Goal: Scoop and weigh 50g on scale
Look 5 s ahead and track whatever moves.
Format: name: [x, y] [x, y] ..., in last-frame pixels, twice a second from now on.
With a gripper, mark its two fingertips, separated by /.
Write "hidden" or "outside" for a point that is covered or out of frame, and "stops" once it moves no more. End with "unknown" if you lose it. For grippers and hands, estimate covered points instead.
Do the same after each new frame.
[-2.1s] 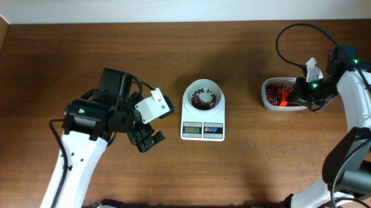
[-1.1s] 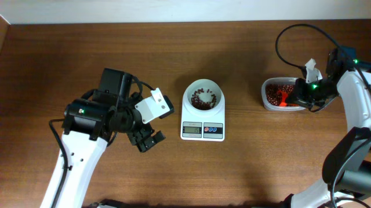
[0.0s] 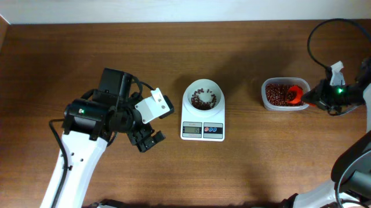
orange measuring scoop: [299, 97] [292, 93] [250, 91] [221, 90] [215, 90] [214, 92] [213, 94] [212, 94] [248, 84] hidden hidden
robot's right gripper: [302, 98]/[302, 99] [296, 94]/[296, 95] [255, 92]/[255, 92] [226, 91]/[226, 91] [219, 91]/[219, 91] [219, 92]/[219, 92] [217, 95]/[217, 95] [216, 95]/[216, 95] [241, 81]/[241, 81] [266, 100]/[266, 100] [283, 96]/[284, 96]

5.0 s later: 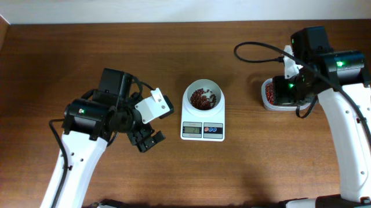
orange measuring scoop: hidden [296, 96] [296, 99] [290, 99] [292, 100] [302, 101] [289, 94] [262, 88] [225, 89] stops
robot's right gripper: [280, 97]/[280, 97] [292, 93]/[293, 93] [292, 98]/[293, 98] [292, 99]/[293, 99] [292, 103]/[292, 103] [304, 103]/[304, 103] [308, 99]/[308, 99] [258, 89]/[258, 89] [227, 91]/[227, 91] [226, 93]/[226, 93] [223, 92]/[223, 92]

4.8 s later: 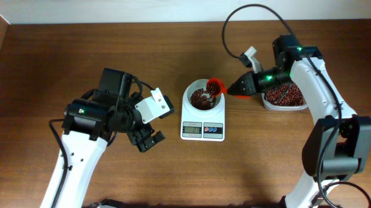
orange measuring scoop: [225, 90] [220, 91] [220, 90] [220, 89] [220, 89] [219, 91] [218, 92] [215, 91] [217, 90] [220, 91] [221, 91]
robot's right gripper: [228, 91]/[229, 91] [223, 92]/[223, 92] [223, 92]/[223, 92] [224, 90]/[224, 90] [223, 89]/[223, 89] [223, 91]/[223, 91] [221, 93]/[221, 93] [219, 93]/[219, 93] [220, 91]/[220, 91] [222, 93]/[223, 93] [223, 92]/[223, 92]

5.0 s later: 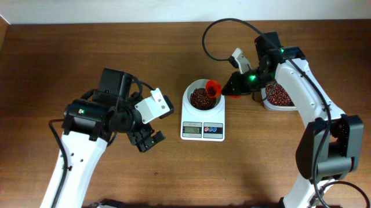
orange measuring scoop: [221, 91] [221, 91] [220, 90] [220, 90] [217, 90] [257, 92] [297, 95] [263, 147] [259, 140] [259, 142] [259, 144]
robot's right gripper: [223, 92]/[223, 92] [223, 92]/[223, 92] [222, 91]/[222, 91] [222, 92]/[223, 92] [220, 91]/[220, 91] [291, 93]/[291, 93] [296, 93]/[296, 94] [266, 153]/[267, 153] [262, 146]/[264, 147] [267, 133]/[279, 148] [271, 119]/[277, 127]

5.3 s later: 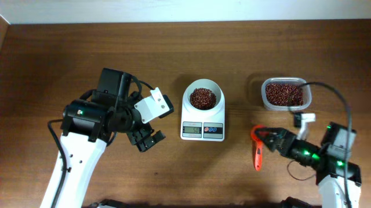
robot's left gripper: [149, 110]/[164, 138] [149, 110]/[164, 138] [148, 110]/[164, 138] [149, 110]/[164, 138] [149, 110]/[164, 138] [149, 110]/[164, 138] [149, 110]/[164, 138] [149, 110]/[164, 138] [149, 110]/[164, 138] [147, 87]/[169, 119] [115, 118]/[147, 128]
robot's right gripper: [257, 130]/[266, 135] [254, 122]/[282, 115] [274, 121]/[309, 115] [269, 123]/[303, 118] [263, 126]/[294, 121] stops

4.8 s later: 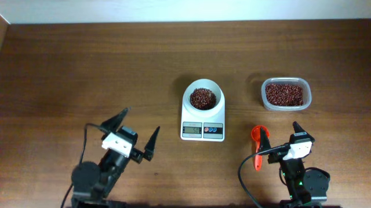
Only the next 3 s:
robot's left gripper: [128, 109]/[158, 126] [110, 123]/[142, 128] [107, 126]/[138, 128] [102, 127]/[133, 127] stops

